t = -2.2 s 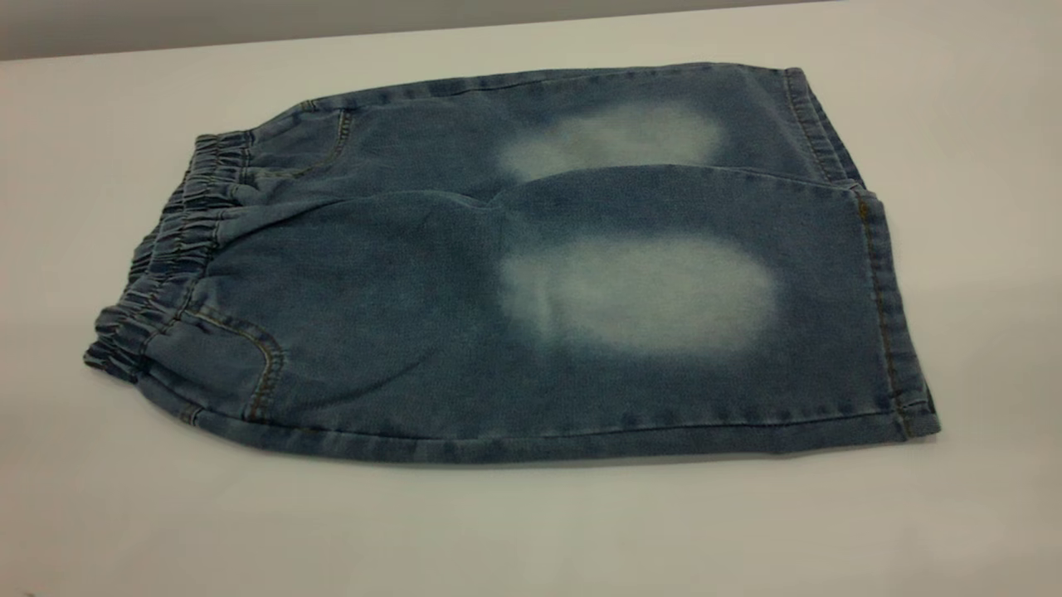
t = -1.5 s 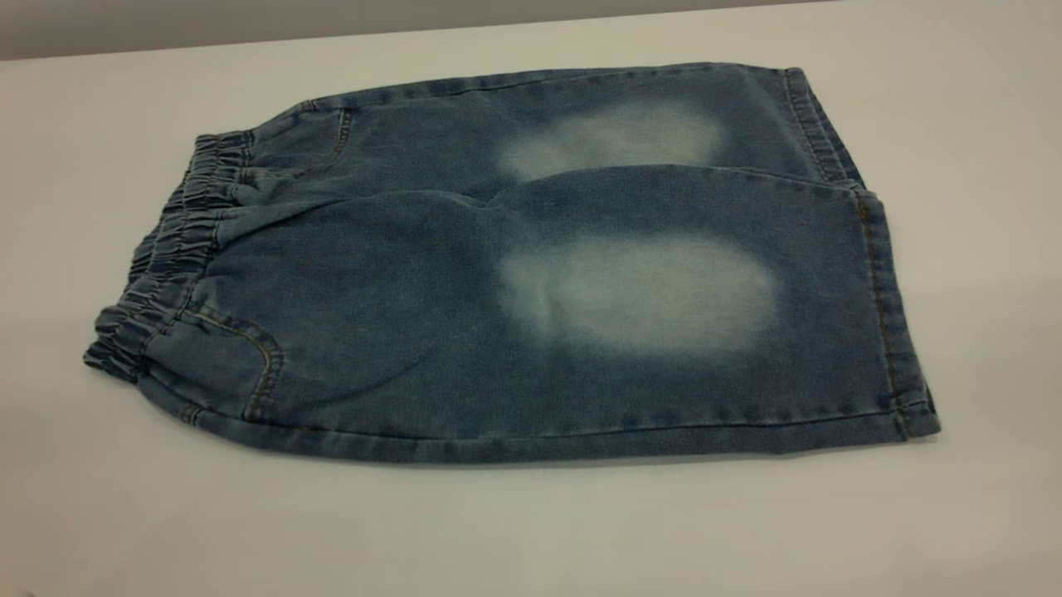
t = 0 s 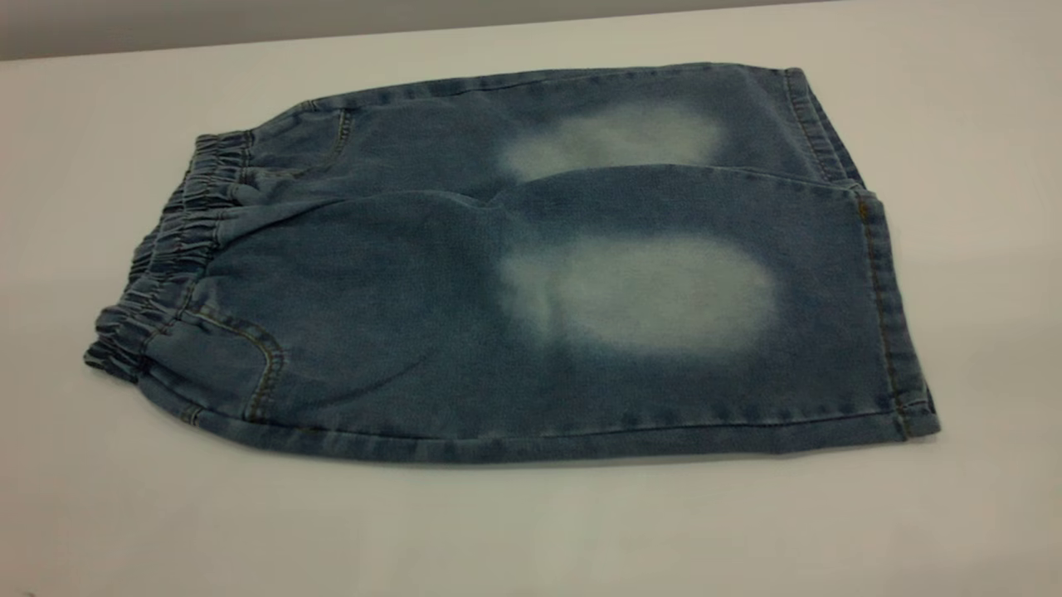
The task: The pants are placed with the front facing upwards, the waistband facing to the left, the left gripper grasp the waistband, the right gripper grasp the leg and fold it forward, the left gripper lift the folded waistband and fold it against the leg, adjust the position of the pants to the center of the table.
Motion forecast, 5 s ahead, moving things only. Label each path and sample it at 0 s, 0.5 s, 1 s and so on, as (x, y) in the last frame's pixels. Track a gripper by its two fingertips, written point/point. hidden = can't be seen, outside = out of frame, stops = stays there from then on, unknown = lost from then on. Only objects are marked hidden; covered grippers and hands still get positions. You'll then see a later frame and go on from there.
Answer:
robot's left gripper: outside outside outside (12, 212)/(88, 178) (24, 290)/(84, 259) (36, 350)/(95, 333) (17, 364)/(78, 349) (23, 406)/(84, 392) (65, 382)/(123, 367) (74, 372)/(131, 361) (141, 337)/(194, 329)

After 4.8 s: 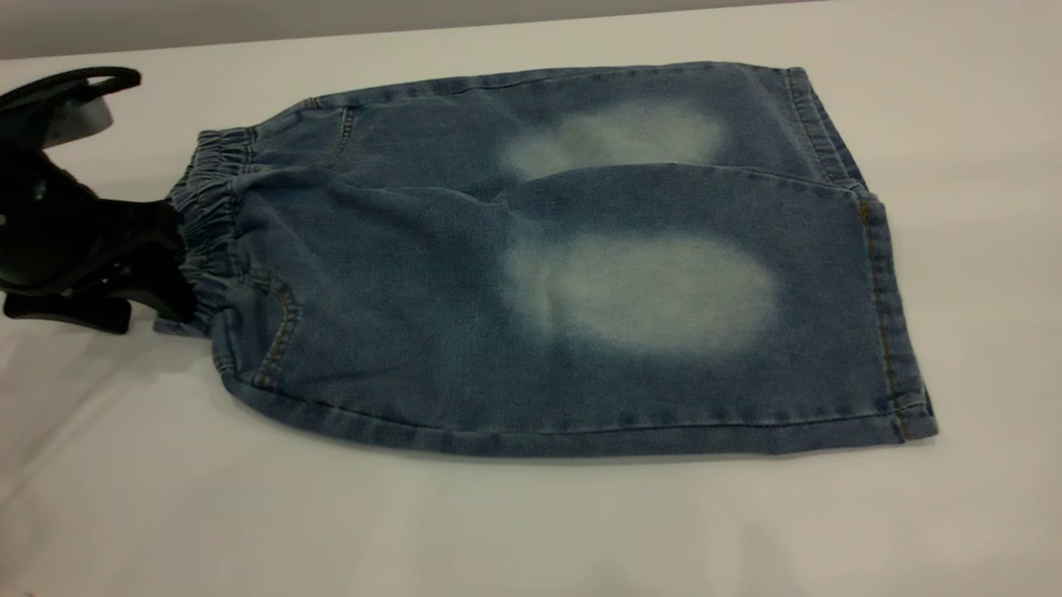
blue denim pants: (548, 262) (548, 262) (547, 260) (542, 260) (538, 260) (536, 260) (536, 260) (535, 260) (533, 259) stops
robot's left gripper: (132, 343)/(188, 334) (157, 333)/(179, 330) (174, 305)/(176, 305) (158, 248)/(160, 248) (98, 242)/(100, 242) stops
robot's right gripper: outside outside outside outside (1049, 200)/outside (934, 350)/(1004, 367) (893, 404)/(951, 428) (878, 428)/(934, 449) (846, 419)/(896, 444) (864, 422)/(880, 430) (845, 390)/(847, 391)

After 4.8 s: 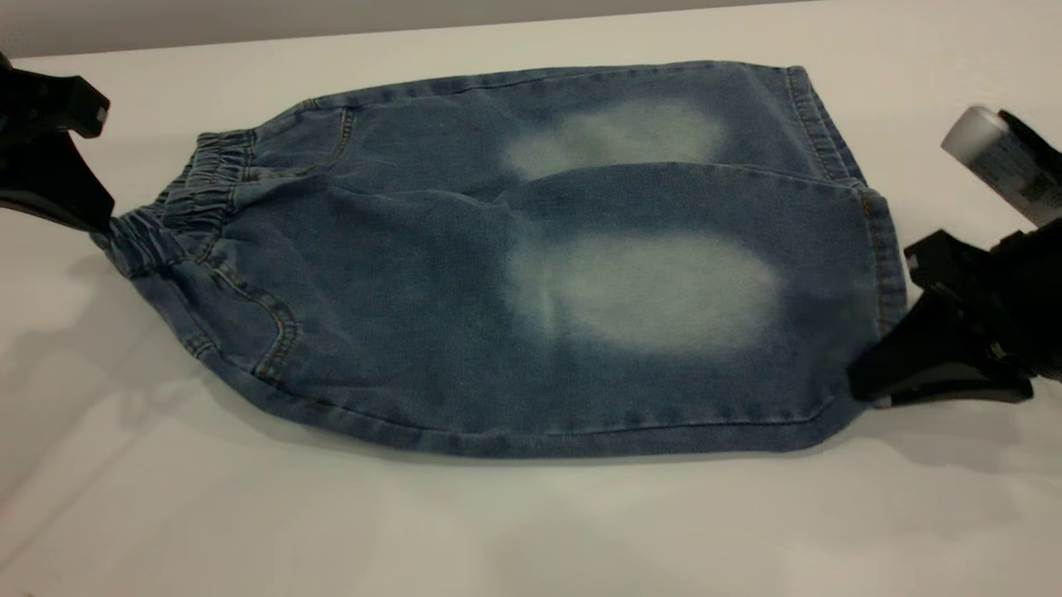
blue denim pants: (531, 257) (521, 244) (512, 205) (503, 166) (500, 139) (504, 124) (511, 127) (516, 132) (519, 139) stops
robot's left gripper: (98, 239)/(100, 239) (110, 223)/(112, 223) (114, 105)/(116, 105) (119, 56)/(121, 56) (148, 40)/(150, 40) (165, 45)/(166, 45) (175, 85)/(177, 85) (168, 85)/(185, 85) (152, 93)/(208, 90) (111, 153)/(168, 140) (120, 208)/(175, 190)
robot's right gripper: (860, 416)/(862, 418) (853, 301)/(856, 303) (853, 134)/(856, 136) (838, 46)/(840, 47) (806, 31)/(808, 32) (778, 33)/(780, 34) (794, 38)/(796, 39) (793, 41)/(808, 46) (779, 34)/(823, 49) (750, 21)/(790, 45) (753, 27)/(793, 49)

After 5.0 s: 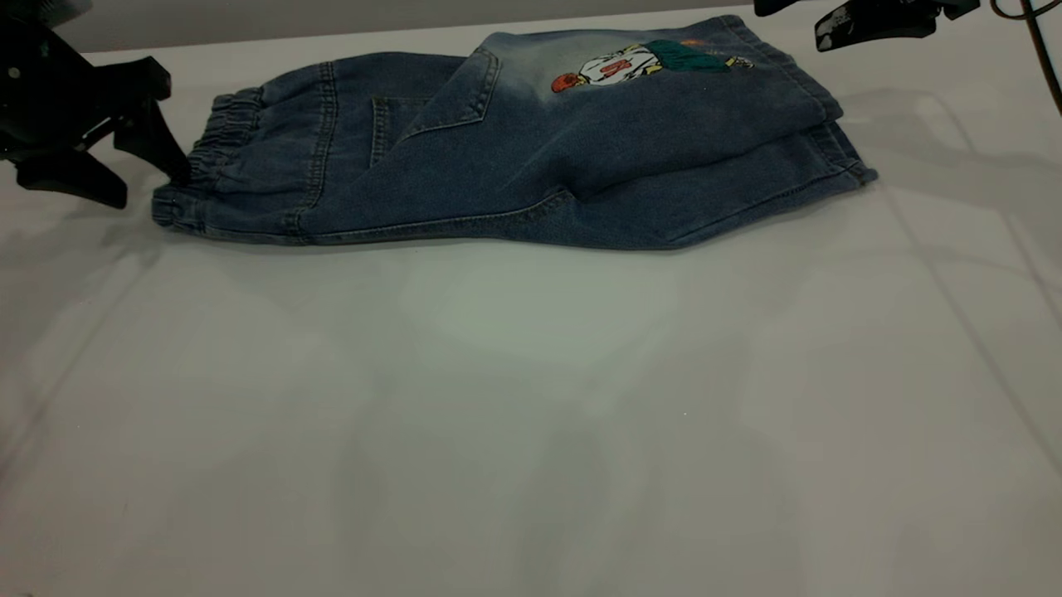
blue denim pants: (521, 144) (521, 144) (522, 144) (523, 144) (521, 142) (521, 141) (529, 132) (547, 126) (568, 121) (583, 118) (604, 113)
robot's left gripper: (123, 206)/(177, 188) (163, 170)/(212, 147) (182, 210)/(227, 189) (202, 203)/(207, 200) (192, 153)/(198, 150) (199, 156)/(204, 154) (212, 69)/(218, 66) outside outside outside outside
robot's right gripper: (753, 27)/(793, 49) (752, 26)/(792, 50) (752, 26)/(792, 49) (653, 8)/(690, 29) (521, 42)/(566, 51) (511, 126)/(557, 117) (499, 161)/(543, 145) (431, 180)/(477, 161) (528, 18)/outside (700, 53)/(748, 40) (683, 109)/(729, 99)

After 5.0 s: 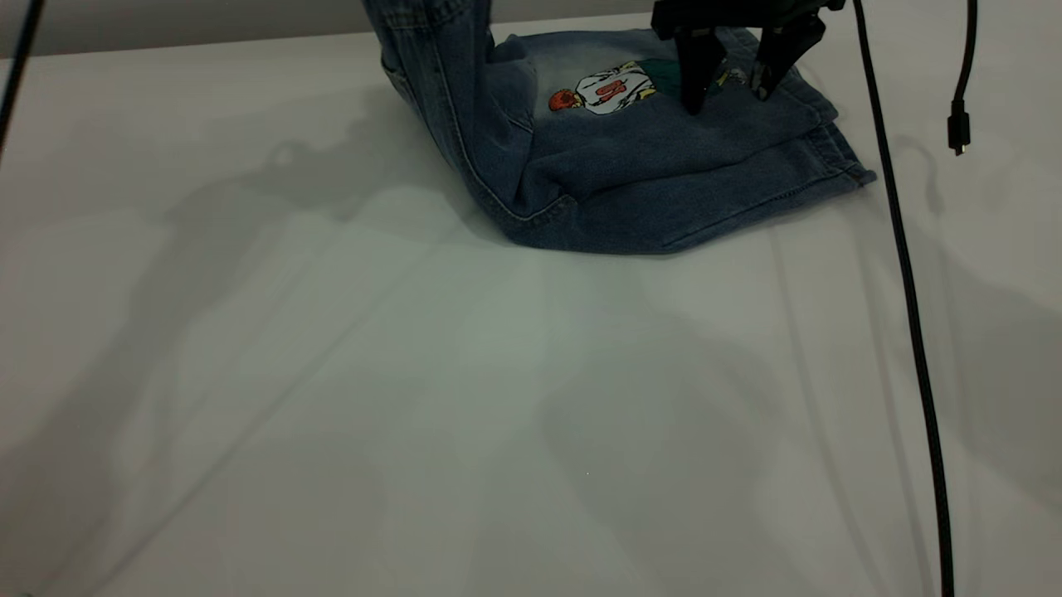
blue denim pants: (604, 113) (609, 111) (609, 110) (625, 108) (640, 114) (648, 121) (654, 126) stops
robot's left gripper: outside outside outside outside outside (786, 36)/(798, 41) outside outside outside (604, 30)/(667, 45) (624, 121)/(681, 141)
robot's right gripper: (683, 109)/(729, 99) (656, 116)/(702, 106) (658, 16)/(706, 5) outside outside outside stops

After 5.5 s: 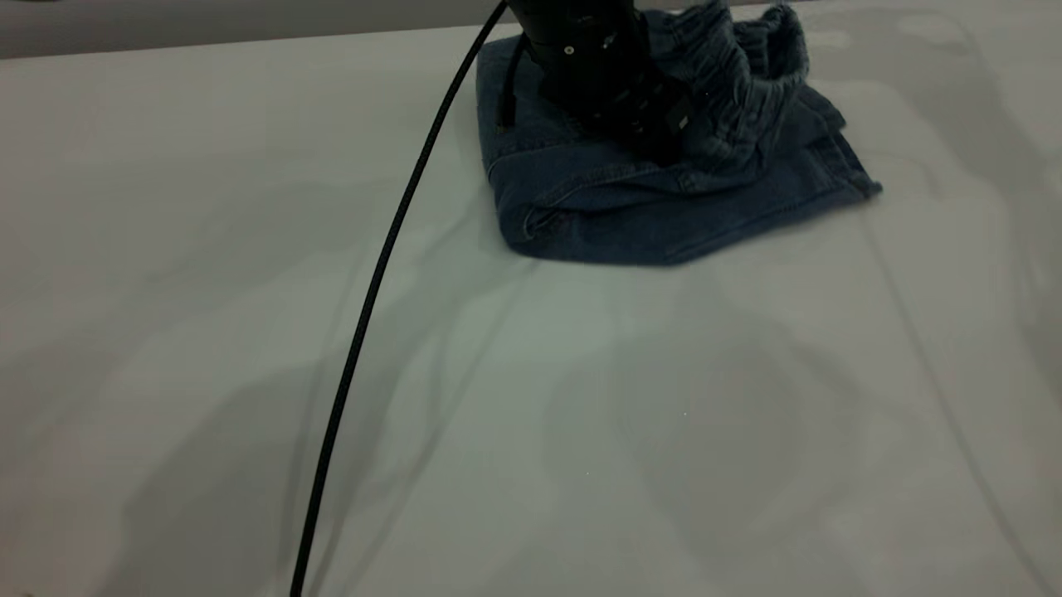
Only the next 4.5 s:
blue denim pants: (660, 138) (647, 158) (634, 178) (624, 194) stops
robot's left gripper: (630, 169)/(679, 200) (585, 209)/(630, 243) (600, 149)/(657, 175) outside outside outside stops

